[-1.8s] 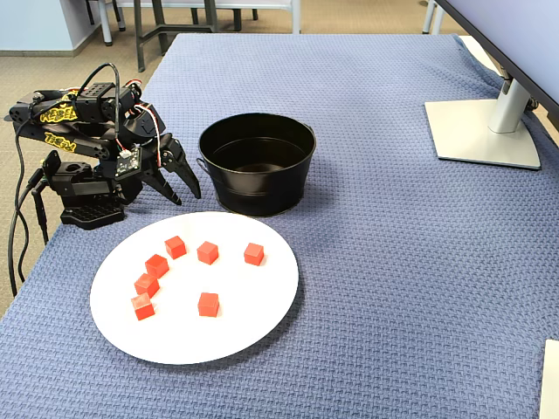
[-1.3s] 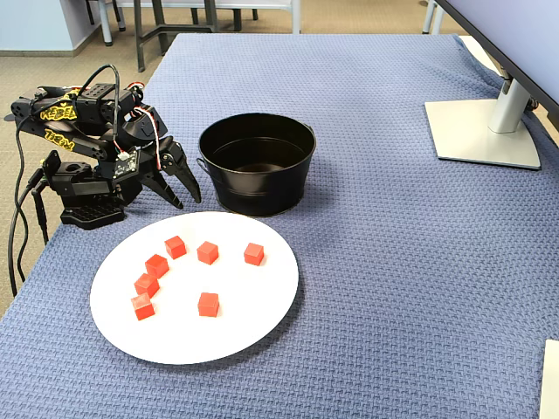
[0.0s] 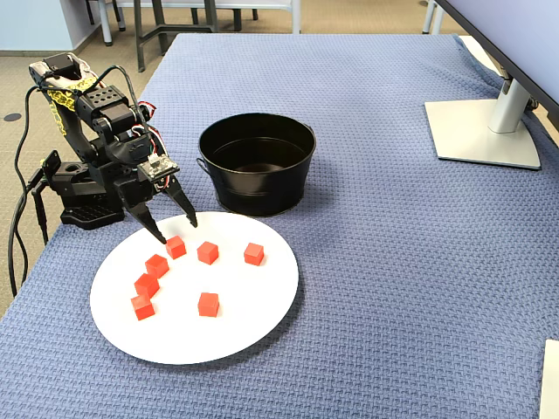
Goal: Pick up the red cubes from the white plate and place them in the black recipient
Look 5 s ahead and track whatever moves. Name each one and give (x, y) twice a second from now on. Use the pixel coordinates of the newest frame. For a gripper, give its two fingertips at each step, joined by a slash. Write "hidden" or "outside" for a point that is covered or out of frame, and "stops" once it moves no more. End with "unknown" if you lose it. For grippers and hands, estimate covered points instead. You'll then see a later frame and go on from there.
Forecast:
red cube: (176, 247) (176, 247) (176, 247) (174, 221) (206, 194) (246, 167) stops
gripper: (169, 246)/(187, 237) (163, 251)/(182, 241) (165, 259)/(179, 252) (170, 241)/(173, 240) (191, 138)/(194, 136) (232, 130)/(251, 108) (193, 216)/(212, 210) (194, 247)/(210, 251) (197, 251)/(213, 255) (202, 252)/(210, 254) (202, 253)/(204, 253)

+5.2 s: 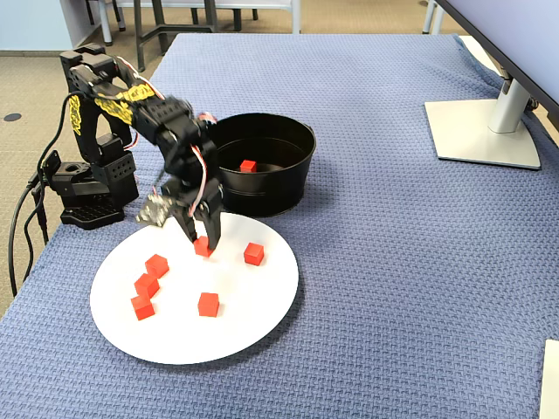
red cube: (204, 247) (245, 159) (261, 161) (259, 162) hidden hidden hidden (259, 162) stops
red cube: (254, 254) (254, 254) (254, 254) (254, 254) (254, 254) (252, 252) (247, 247) (246, 230) (251, 196) (256, 169) (256, 169)
gripper: (201, 245)/(203, 246) (244, 158)/(246, 157) (243, 148)/(274, 136) (219, 249)/(241, 251) (239, 257)/(260, 260) (247, 252)/(257, 253) (248, 252)/(251, 253) (239, 200)/(242, 200) (248, 135)/(257, 131) (217, 196)/(256, 187) (179, 288)/(211, 286)

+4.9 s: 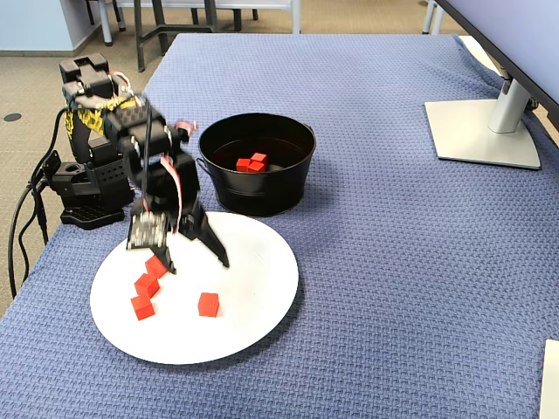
red cube: (208, 305) (208, 305) (208, 305) (208, 305) (202, 294) (212, 236) (265, 173) (274, 163) (272, 165) stops
gripper: (179, 280)/(214, 277) (186, 306)/(212, 303) (192, 320)/(213, 319) (199, 317)/(218, 317) (200, 315)/(203, 315) (215, 227)/(218, 226) (255, 135)/(273, 124) (200, 228)/(236, 218) (145, 303)/(178, 290) (138, 307)/(170, 294) (132, 302)/(163, 290)

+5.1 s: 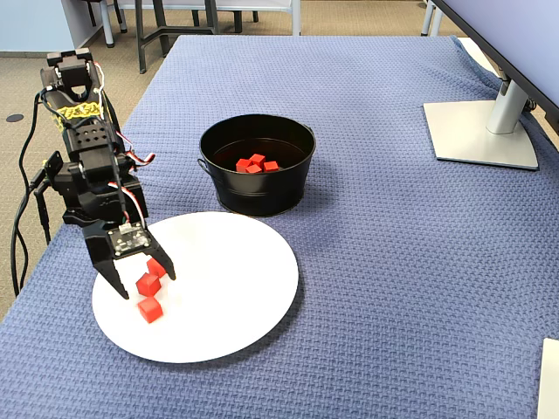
red cube: (150, 309) (151, 311) (152, 312) (152, 312) (152, 313) (170, 282) (218, 196) (251, 146) hidden hidden hidden
gripper: (131, 302)/(161, 290) (131, 309)/(162, 298) (142, 317)/(170, 305) (141, 318)/(165, 307) (142, 321)/(156, 316) (142, 321)/(146, 320) (213, 201)/(216, 199) (240, 128)/(264, 109) (184, 238)/(216, 223) (146, 286)/(175, 271) (143, 296)/(170, 279)

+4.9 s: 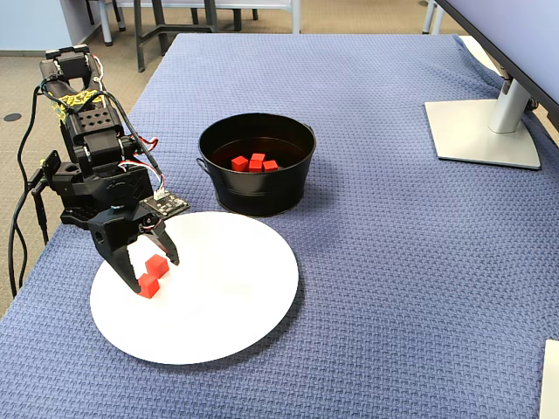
red cube: (147, 285) (147, 285) (147, 285) (145, 288) (166, 279) (196, 252) (229, 203) (251, 174) (257, 174) (262, 175) (262, 175)
gripper: (143, 294)/(170, 278) (145, 300)/(169, 284) (142, 300)/(162, 285) (138, 298)/(150, 290) (142, 302)/(145, 300) (199, 234)/(202, 233) (232, 140)/(234, 139) (223, 153)/(261, 131) (159, 231)/(182, 222) (157, 262)/(180, 250) (145, 269)/(166, 256)

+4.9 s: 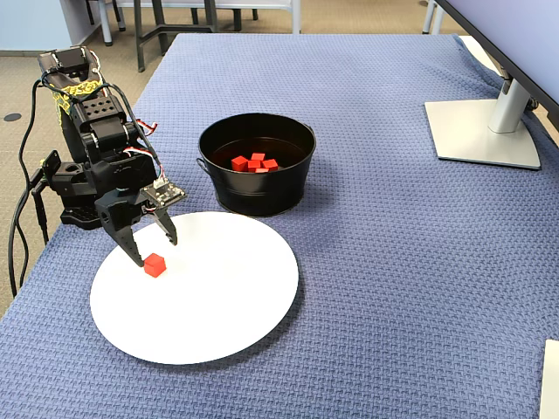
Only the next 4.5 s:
red cube: (155, 265) (155, 265) (154, 267) (163, 253) (209, 174) (237, 127) hidden hidden hidden hidden
gripper: (147, 269)/(168, 256) (144, 274)/(163, 262) (146, 281)/(158, 274) (158, 274)/(161, 272) (211, 171)/(214, 169) (240, 129)/(267, 114) (210, 165)/(230, 158) (188, 191)/(203, 187) (184, 194)/(194, 192) (182, 197)/(183, 197)

